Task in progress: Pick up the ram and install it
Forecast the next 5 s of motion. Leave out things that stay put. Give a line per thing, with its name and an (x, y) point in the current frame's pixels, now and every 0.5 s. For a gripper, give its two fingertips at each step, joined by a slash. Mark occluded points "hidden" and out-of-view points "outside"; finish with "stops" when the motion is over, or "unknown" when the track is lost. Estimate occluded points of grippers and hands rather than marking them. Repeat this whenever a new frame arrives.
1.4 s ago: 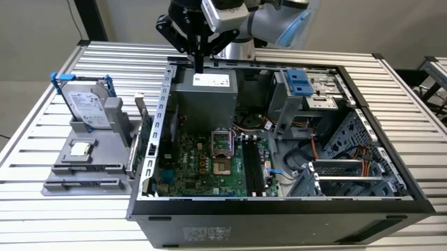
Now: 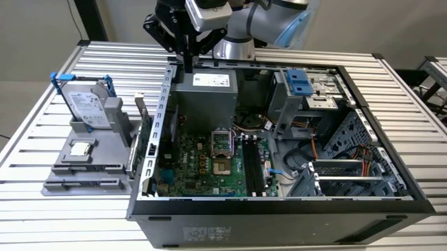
gripper: (190, 70)/(190, 70) (188, 70)/(188, 70) (186, 70)/(186, 70) (184, 70)/(184, 70) (182, 70)/(182, 70) (180, 70)/(180, 70) (179, 70)/(179, 70) (176, 70)/(176, 70) (172, 69)/(172, 69) (168, 69)/(168, 69) (165, 69)/(165, 69)

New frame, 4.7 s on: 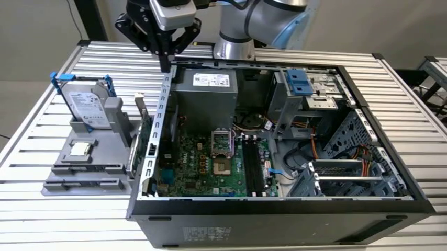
gripper: (167, 69)/(167, 69) (163, 69)/(163, 69) (160, 69)/(160, 69) (158, 69)/(158, 69) (155, 69)/(155, 69) (153, 69)/(153, 69) (150, 69)/(150, 69) (147, 69)/(147, 69) (145, 69)/(145, 69) (142, 68)/(142, 68) (138, 68)/(138, 68)

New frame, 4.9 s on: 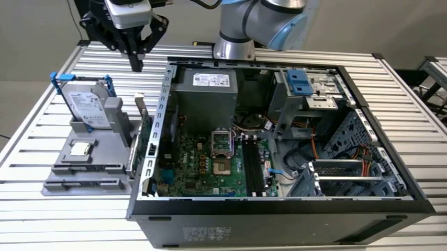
gripper: (139, 68)/(139, 68) (135, 68)/(135, 68) (129, 68)/(129, 68) (125, 68)/(125, 68) (121, 68)/(121, 68) (117, 68)/(117, 68) (114, 67)/(114, 67) (110, 67)/(110, 67) (107, 67)/(107, 67) (103, 67)/(103, 67) (100, 67)/(100, 67)

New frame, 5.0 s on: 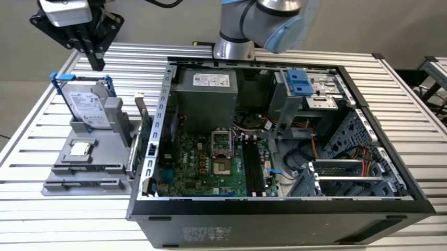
gripper: (100, 67)/(100, 67) (95, 67)/(95, 67) (89, 67)/(89, 67) (78, 66)/(78, 66) (65, 66)/(65, 66) (57, 66)/(57, 66) (54, 70)/(54, 70) (51, 74)/(51, 74) (49, 77)/(49, 77) stops

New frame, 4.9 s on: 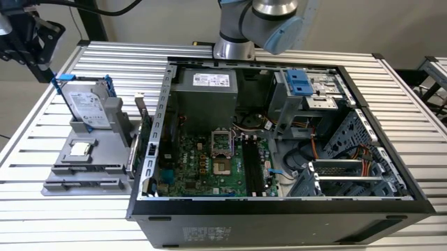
gripper: (48, 78)/(48, 78) (47, 79)/(47, 79) (46, 80)/(46, 80) (45, 81)/(45, 81) (44, 83)/(44, 83) (44, 84)/(44, 84) (43, 85)/(43, 85) (42, 87)/(42, 87) (40, 89)/(40, 89) (37, 94)/(37, 94) (32, 100)/(32, 100)

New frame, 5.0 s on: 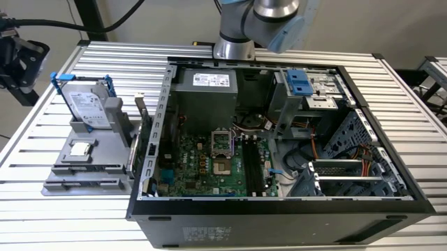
gripper: (32, 100)/(32, 100) (30, 105)/(30, 105) (30, 107)/(30, 107) stops

